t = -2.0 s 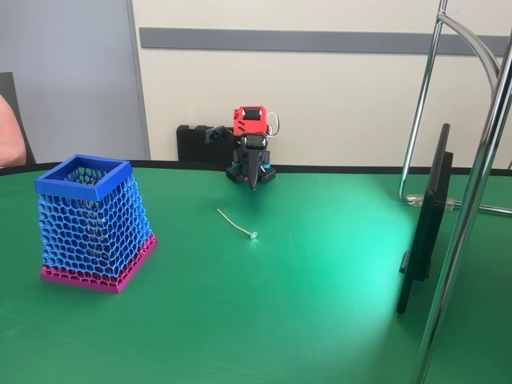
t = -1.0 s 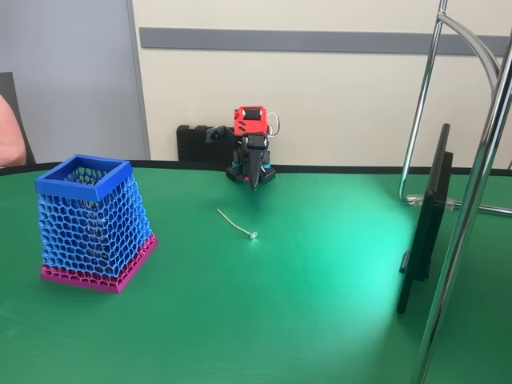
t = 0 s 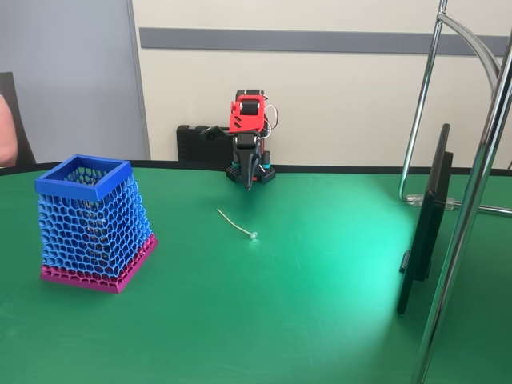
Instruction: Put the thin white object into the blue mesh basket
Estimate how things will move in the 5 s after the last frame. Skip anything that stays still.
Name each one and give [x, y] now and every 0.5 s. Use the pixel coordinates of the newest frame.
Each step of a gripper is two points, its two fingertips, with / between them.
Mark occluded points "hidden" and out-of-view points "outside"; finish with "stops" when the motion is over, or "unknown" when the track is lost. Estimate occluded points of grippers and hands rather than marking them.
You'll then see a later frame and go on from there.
thin white wick with metal base: [238, 226] [238, 226] [238, 226] [238, 226] [238, 226] [238, 226] [238, 226] [238, 226] [238, 226] [228, 215] [203, 189]
gripper: [247, 191]/[247, 191] [247, 193]/[247, 193] [242, 203]/[242, 203] [247, 213]/[241, 215] [248, 224]/[242, 226] [249, 231]/[244, 233] [252, 234]/[247, 237] [251, 236]/[247, 238] [251, 236]/[250, 237] [251, 233]/[250, 233] [224, 188]/[224, 187]

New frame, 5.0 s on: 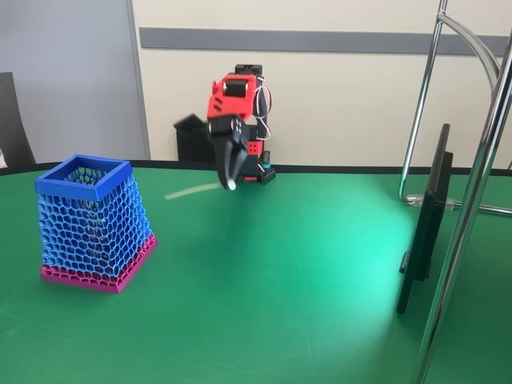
thin white wick with metal base: [203, 189] [133, 122] [102, 130] [84, 142] [78, 150] hidden hidden hidden hidden hidden hidden
gripper: [224, 188]/[224, 187] [156, 118]/[155, 117] [106, 115]/[106, 115] [88, 130]/[87, 129] [73, 151]/[69, 148] [87, 136]/[82, 131] [133, 121]/[128, 114] [195, 127]/[193, 123] [239, 151]/[239, 146] [246, 174]/[246, 169] [247, 182]/[247, 180]

